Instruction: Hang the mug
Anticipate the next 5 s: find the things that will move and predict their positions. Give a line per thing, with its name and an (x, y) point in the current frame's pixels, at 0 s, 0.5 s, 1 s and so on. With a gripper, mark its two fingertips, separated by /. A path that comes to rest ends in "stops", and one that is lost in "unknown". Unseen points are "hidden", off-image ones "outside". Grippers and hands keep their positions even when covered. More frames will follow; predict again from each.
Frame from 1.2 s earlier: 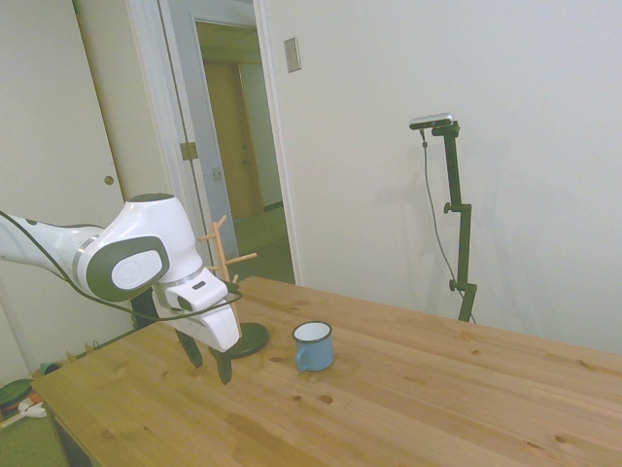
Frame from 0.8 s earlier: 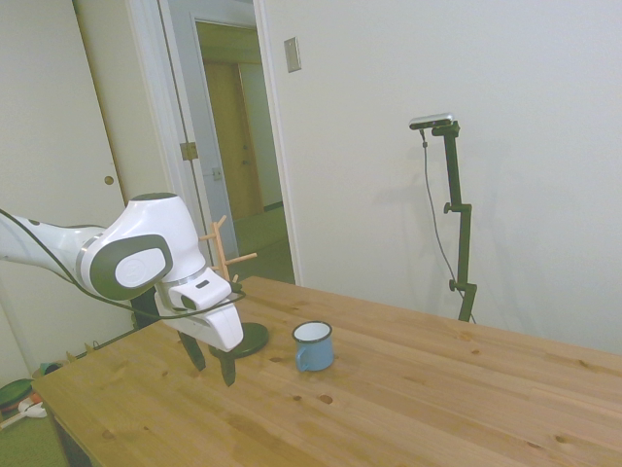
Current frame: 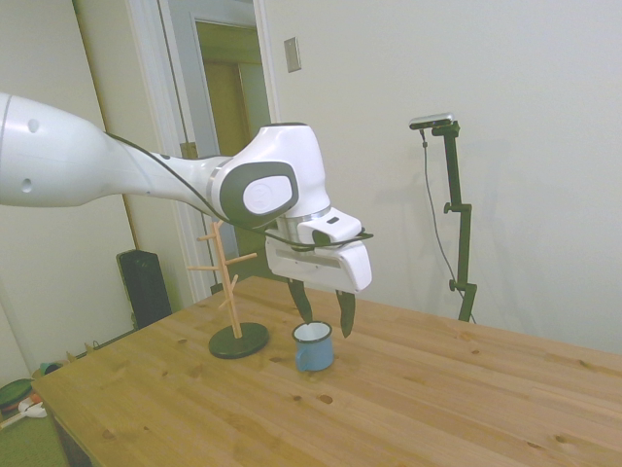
blue mug: (313, 346) (313, 346) (313, 346) (313, 346) (313, 346) (313, 346) (313, 346) (313, 343) (310, 315) (299, 250) (292, 233)
gripper: (347, 332)/(312, 320) (358, 318)/(322, 314) (359, 322)/(325, 320) (349, 329)/(316, 329) (347, 339)/(314, 338) (348, 343)/(318, 343) (339, 344)/(324, 344) (332, 342)/(329, 342) (327, 313)/(327, 313) (317, 241)/(317, 241) (308, 226)/(308, 226)

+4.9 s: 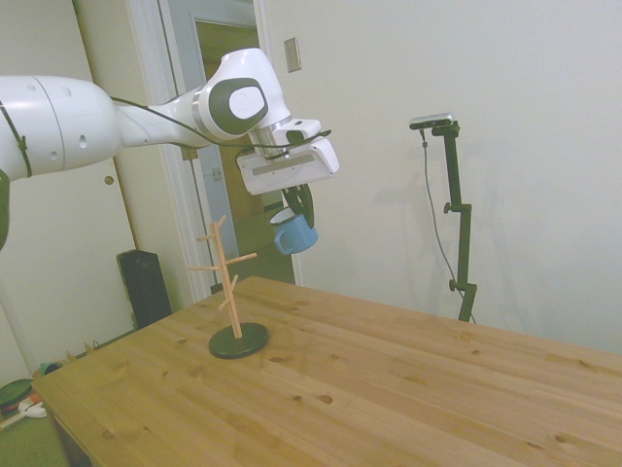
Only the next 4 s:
blue mug: (294, 231) (285, 239) (278, 239) (269, 243) (272, 239) (269, 241) (261, 246) (256, 254) (252, 261)
gripper: (310, 225)/(310, 225) (301, 229)/(301, 229) (293, 231)/(293, 231) (285, 236)/(285, 236) (286, 232)/(286, 232) (284, 234)/(284, 234) (275, 238)/(275, 238) (264, 241)/(264, 241) (259, 244)/(259, 244)

